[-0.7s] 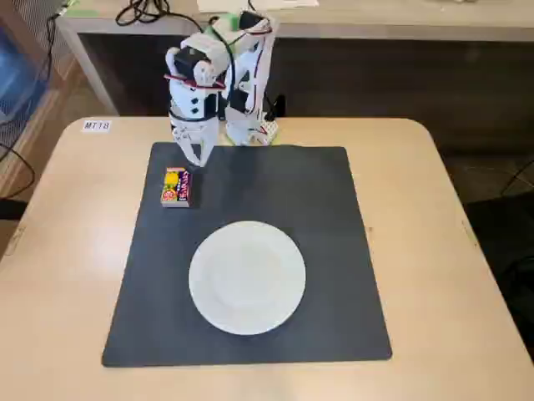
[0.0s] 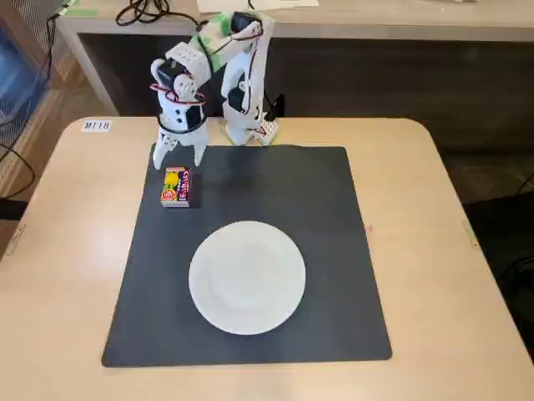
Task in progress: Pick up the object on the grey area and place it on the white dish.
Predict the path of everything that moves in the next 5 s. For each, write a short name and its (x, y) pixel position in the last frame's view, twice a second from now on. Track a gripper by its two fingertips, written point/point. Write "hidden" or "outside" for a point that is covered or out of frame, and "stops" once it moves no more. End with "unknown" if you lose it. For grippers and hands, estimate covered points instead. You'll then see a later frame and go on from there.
colorful candy box: (176, 187) (177, 187) (177, 188) (176, 206) (187, 233) (219, 260) (251, 286) (257, 291) stops
white robot gripper: (158, 169)/(198, 165) (160, 176)/(195, 173) (163, 184)/(193, 181) (161, 207)/(189, 199) (173, 240)/(197, 224) (210, 272)/(223, 249) (248, 304)/(249, 273) (253, 271)/(252, 248) (250, 223)/(249, 210) (247, 189)/(247, 184) (247, 195)/(247, 191)

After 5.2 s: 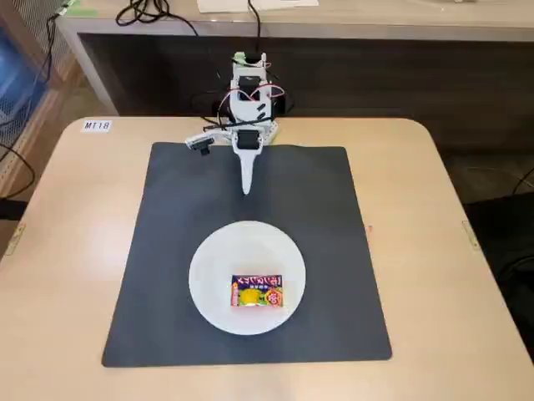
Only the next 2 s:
white robot gripper: (246, 194)/(246, 190) (233, 193)/(234, 189) stops

